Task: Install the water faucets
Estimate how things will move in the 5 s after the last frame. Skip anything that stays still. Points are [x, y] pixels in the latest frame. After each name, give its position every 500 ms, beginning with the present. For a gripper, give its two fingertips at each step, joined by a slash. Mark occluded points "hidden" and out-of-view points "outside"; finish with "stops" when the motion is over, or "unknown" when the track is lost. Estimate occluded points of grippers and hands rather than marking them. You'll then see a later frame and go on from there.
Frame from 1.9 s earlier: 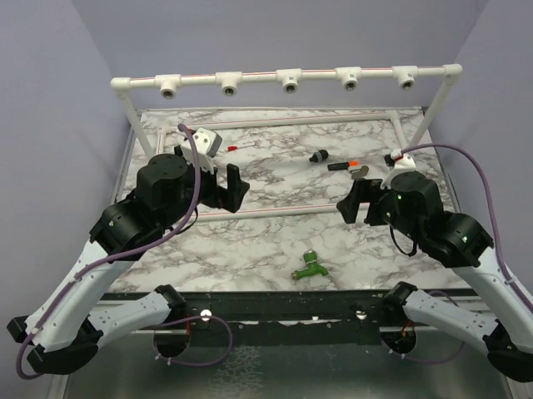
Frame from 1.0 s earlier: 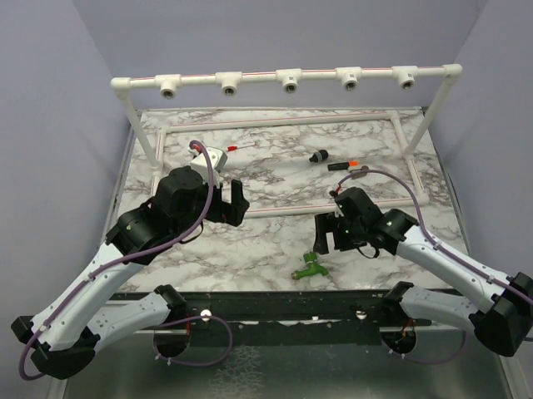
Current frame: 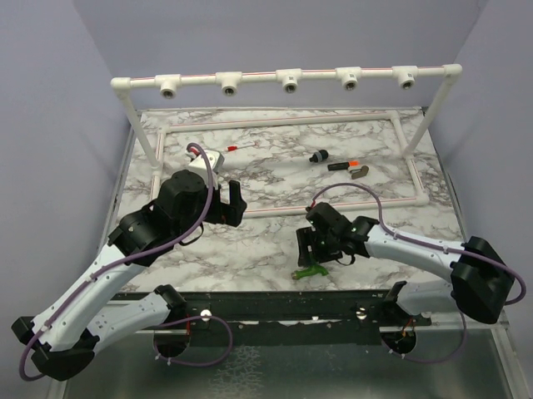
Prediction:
green faucet: [310, 267] [310, 267] [310, 266] [306, 250] [296, 229] [289, 216] [286, 215] [286, 214] [286, 214] [283, 214] [276, 203]
robot's left gripper: [214, 195]/[246, 204] [215, 197]/[246, 205] [221, 203]/[251, 210] [224, 205]/[255, 211] [237, 215]/[265, 219] [264, 225]/[285, 227] [274, 222]/[287, 223] [277, 220]/[284, 221] [279, 221]/[283, 221] [275, 223]/[279, 223] [260, 207]/[263, 207]
robot's right gripper: [300, 262]/[320, 258] [304, 263]/[322, 259] [306, 260]/[317, 258] [302, 243]/[312, 241] [298, 219]/[309, 218] [284, 206]/[295, 205] [280, 206]/[290, 205] [282, 204]/[293, 203] [284, 206]/[294, 205] [284, 205]/[304, 204] [284, 208]/[305, 200]

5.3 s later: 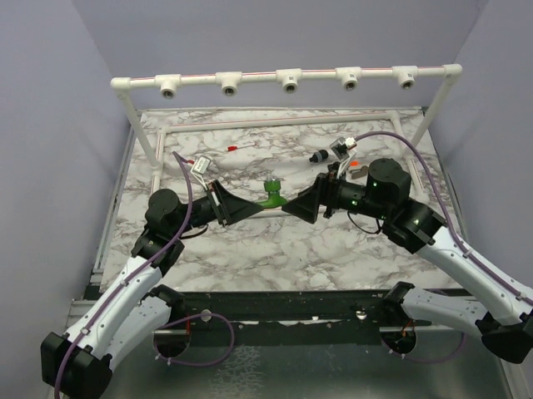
green faucet: [272, 197] [274, 200] [274, 199] [275, 198] [277, 199] [285, 193] [304, 182] [319, 182] [320, 186] [320, 189] [321, 191]
robot's left gripper: [261, 206]/[262, 206] [262, 210]/[262, 211] [263, 206]/[262, 208] [263, 206]/[262, 208] [263, 206]/[262, 208] [265, 203]/[265, 208] [260, 164]/[272, 171] [237, 87]/[263, 97] [214, 46]/[250, 51] [182, 29]/[215, 31] [156, 37]/[185, 33]
robot's right gripper: [284, 205]/[298, 195] [283, 207]/[286, 196] [282, 211]/[282, 202] [281, 207]/[281, 203] [281, 207]/[281, 205] [289, 204]/[290, 202] [312, 189]/[314, 187] [325, 192]/[328, 191] [325, 195]/[329, 194] [324, 199]/[327, 198] [324, 200]/[327, 199]

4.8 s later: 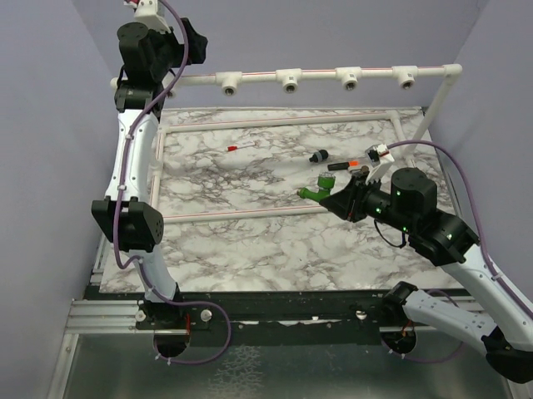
green faucet: [321, 191] [321, 191] [321, 192] [318, 191] [317, 179] [320, 152] [327, 130] [341, 110] [343, 111] [338, 145] [322, 156]
white pipe frame with sockets: [286, 144] [286, 144] [286, 144] [286, 148] [285, 153] [285, 157] [285, 160] [288, 160] [291, 160] stops
robot's left gripper: [172, 37]/[203, 36] [146, 43]/[172, 35] [154, 56]/[173, 46] [151, 70]/[171, 58] [139, 85]/[163, 71] [138, 93]/[162, 79] [139, 101]/[164, 87] [146, 104]/[173, 92] [161, 109]/[189, 101] [166, 116]/[193, 107] [165, 118]/[193, 108]
robot's right gripper: [324, 200]/[327, 199] [323, 200]/[326, 199] [323, 201]/[326, 200] [321, 204]/[324, 203] [321, 191]/[325, 191] [321, 160]/[325, 159] [329, 135]/[333, 134] [342, 117]/[346, 117] [344, 118]/[348, 118] [339, 152]/[343, 152] [322, 172]/[325, 171]

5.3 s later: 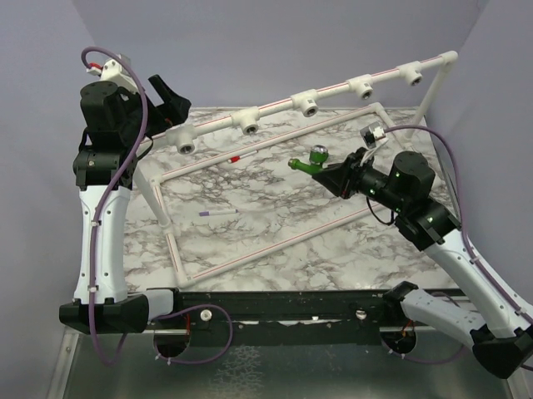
green faucet: [311, 163] [287, 168] [278, 165] [274, 157] [270, 153] [265, 149] [264, 148] [263, 147] [261, 145] [257, 145] [256, 145]
robot's left gripper: [159, 111]/[188, 100] [149, 110]/[180, 101] [152, 103]/[185, 99] [155, 99]/[187, 96] [156, 98]/[187, 94] [156, 98]/[187, 94] [155, 99]/[186, 94] stops
robot's right gripper: [316, 173]/[319, 171] [292, 178]/[295, 175] [284, 175]/[288, 172] [277, 168]/[282, 165] [269, 161]/[273, 158] [267, 159]/[271, 157] [264, 156]/[269, 154] [264, 155]/[269, 152] [263, 154]/[268, 152] [260, 154]/[265, 151] [258, 155]/[263, 153]

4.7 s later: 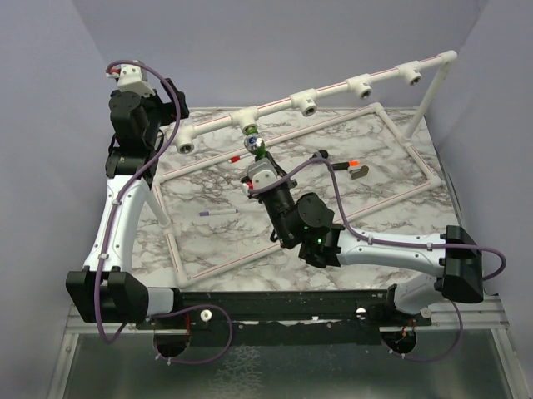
green faucet: [256, 145] [256, 145] [259, 145] [261, 145] [263, 145] [264, 146] [266, 147] stops
robot's right gripper: [258, 155]/[263, 153] [258, 155]/[263, 153] [259, 154]/[264, 152] [260, 154]/[265, 153] [261, 153]/[266, 154] [260, 152]/[263, 154] [262, 151]/[263, 154] [260, 151]/[260, 155] [261, 152]/[260, 156] [261, 151]/[260, 159] [261, 151]/[261, 166]

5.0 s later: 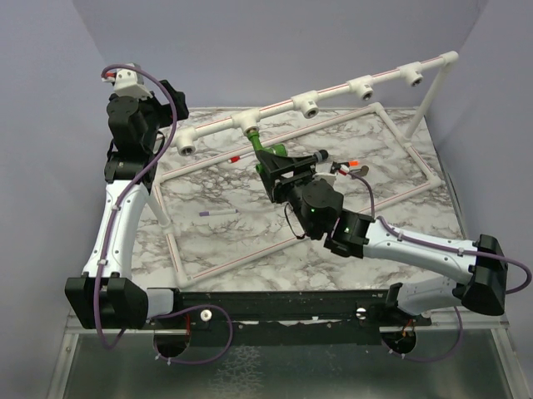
robot's right gripper: [261, 151]/[262, 167] [267, 158]/[272, 171] [287, 157]/[293, 165] [295, 159]/[315, 151] [285, 176]/[306, 150] [272, 177]/[280, 153] [261, 169]/[266, 149] [260, 160]/[265, 147] [259, 156]/[263, 149] [257, 157]/[264, 150] [254, 157]/[264, 150]

